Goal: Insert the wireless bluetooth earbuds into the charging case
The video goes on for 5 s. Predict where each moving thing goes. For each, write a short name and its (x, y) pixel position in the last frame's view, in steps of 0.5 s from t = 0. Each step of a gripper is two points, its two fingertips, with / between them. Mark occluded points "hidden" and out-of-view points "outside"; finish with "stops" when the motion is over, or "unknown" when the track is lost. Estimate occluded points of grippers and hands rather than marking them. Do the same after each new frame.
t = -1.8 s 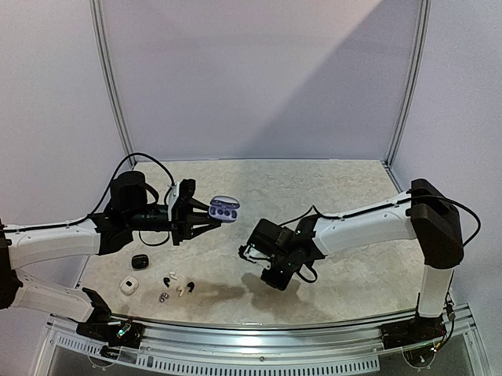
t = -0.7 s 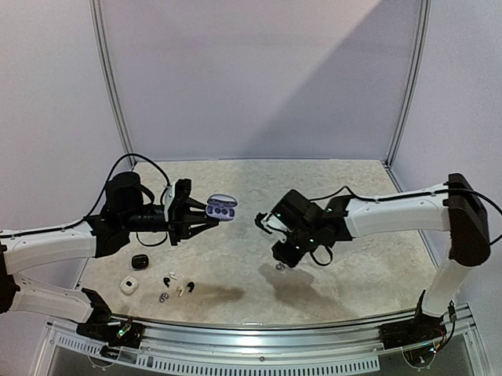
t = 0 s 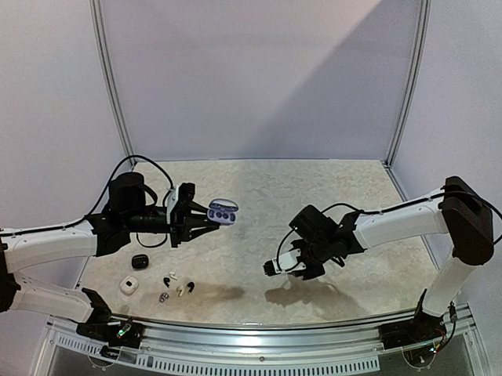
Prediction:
purple clip earbud: hidden hidden (278, 266) (277, 264) hidden hidden hidden (259, 211) (234, 172) (223, 202) (216, 220)
robot's right gripper: (291, 273)/(288, 265) (284, 271)/(282, 266) (276, 265)/(275, 261) (272, 263)/(270, 259) (267, 259)/(265, 255) (263, 255)/(262, 253) (262, 252)/(261, 251) (277, 205)/(277, 204) (224, 182)/(224, 181) (219, 222)/(219, 222) (221, 223)/(221, 223)

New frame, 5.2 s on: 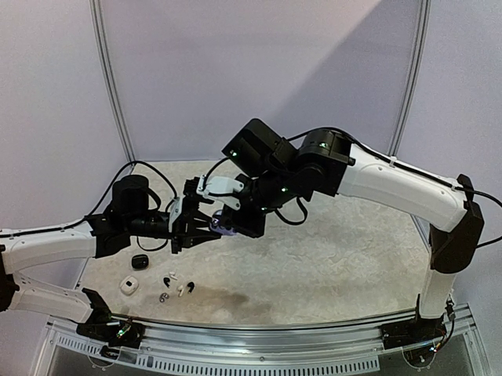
robot's right gripper: (222, 224)/(222, 223) (224, 226)/(224, 225) (223, 226)/(224, 225) (221, 228)/(221, 224) (220, 226)/(220, 224) (221, 229)/(222, 223) (220, 232)/(222, 221) (217, 228)/(219, 218) (216, 225)/(217, 217) (216, 225)/(218, 214) (213, 225)/(217, 210)

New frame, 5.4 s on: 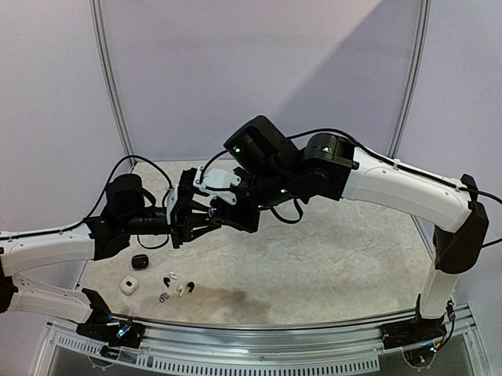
robot's right gripper: (214, 220)/(218, 205) (217, 216)/(220, 204) (224, 214)/(225, 206) (225, 212)/(225, 211) (224, 199)/(224, 199) (226, 206)/(226, 206) (223, 216)/(224, 215) (224, 215)/(224, 214) (225, 217)/(225, 216) (221, 218)/(222, 215) (218, 219)/(220, 212)

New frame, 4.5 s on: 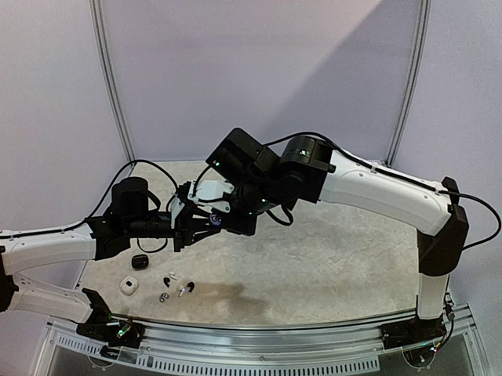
purple charging case: (223, 215) (223, 214) (222, 207) (213, 190) (171, 167) (153, 172) (150, 180) stops
purple clip earbud: (216, 219) (215, 217) (214, 209) (208, 193) (167, 170) (150, 175) (147, 183) stops
purple clip earbud: (164, 298) (164, 298) (164, 298) (164, 298) (164, 298) (164, 298) (164, 298) (164, 298) (162, 298) (163, 295) (204, 257)
robot's left gripper: (218, 220)/(220, 228) (218, 220)/(220, 228) (218, 213)/(219, 221) (210, 201)/(214, 206) (170, 172)/(175, 174) (150, 188)/(155, 190) stops
robot's right gripper: (221, 218)/(221, 215) (219, 219)/(220, 212) (219, 211)/(222, 198) (217, 192)/(229, 165) (201, 217)/(216, 192) (166, 287)/(175, 267) (166, 306)/(171, 290) (163, 300)/(166, 291) (164, 300)/(165, 294) (165, 295)/(166, 291) (195, 248)/(197, 246)

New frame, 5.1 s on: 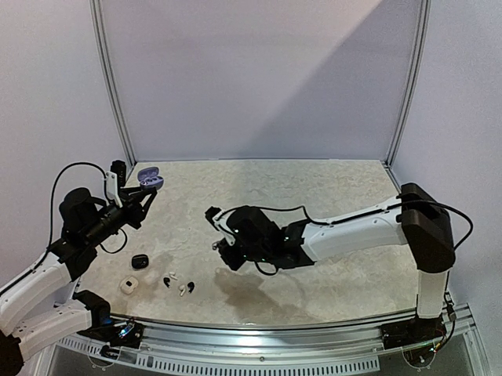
purple clip earbud: (217, 246) hidden hidden hidden (276, 273) (275, 278) (274, 278) (275, 279) (278, 283) (279, 288) (280, 295)
robot's right gripper: (218, 247)/(220, 245) (276, 272)/(279, 270) (280, 279)/(292, 273) (268, 235)/(274, 227) (276, 264)/(276, 258) (277, 274)/(277, 268) (269, 261)/(270, 255) (274, 273)/(274, 267) (278, 282)/(278, 278) (281, 286)/(281, 281) (283, 293)/(285, 289)

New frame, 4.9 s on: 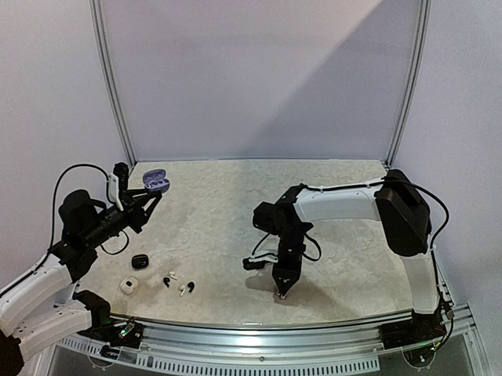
purple charging case: (156, 181) (156, 182) (157, 182) (157, 183) (157, 183) (157, 183) (163, 189) (173, 203) (176, 216) stops
purple clip earbud: (152, 185) (153, 186) (153, 186) (153, 186) (153, 186) (153, 187) (159, 193) (166, 206) (169, 219) (170, 217) (172, 216)
purple clip earbud: (281, 295) (278, 297) (275, 298) (274, 299) (274, 301) (274, 303) (267, 279) (242, 232) (198, 211) (183, 212) (183, 215)
robot's left gripper: (155, 191)/(160, 194) (155, 192)/(160, 195) (155, 192)/(160, 195) (155, 192)/(160, 195) (155, 192)/(160, 195) (155, 193)/(160, 196) (156, 193)/(161, 197) (171, 211)/(173, 218) (174, 221)/(174, 230) (177, 221)/(176, 229) (177, 220)/(177, 228)
robot's right gripper: (283, 293)/(284, 288) (283, 295)/(284, 293) (277, 293)/(278, 293) (275, 294)/(280, 290) (276, 298)/(283, 294) (273, 302)/(277, 300) (275, 299)/(276, 299) (243, 229)/(244, 228) (200, 209)/(200, 207) (189, 214)/(189, 213) (188, 217)/(188, 215)

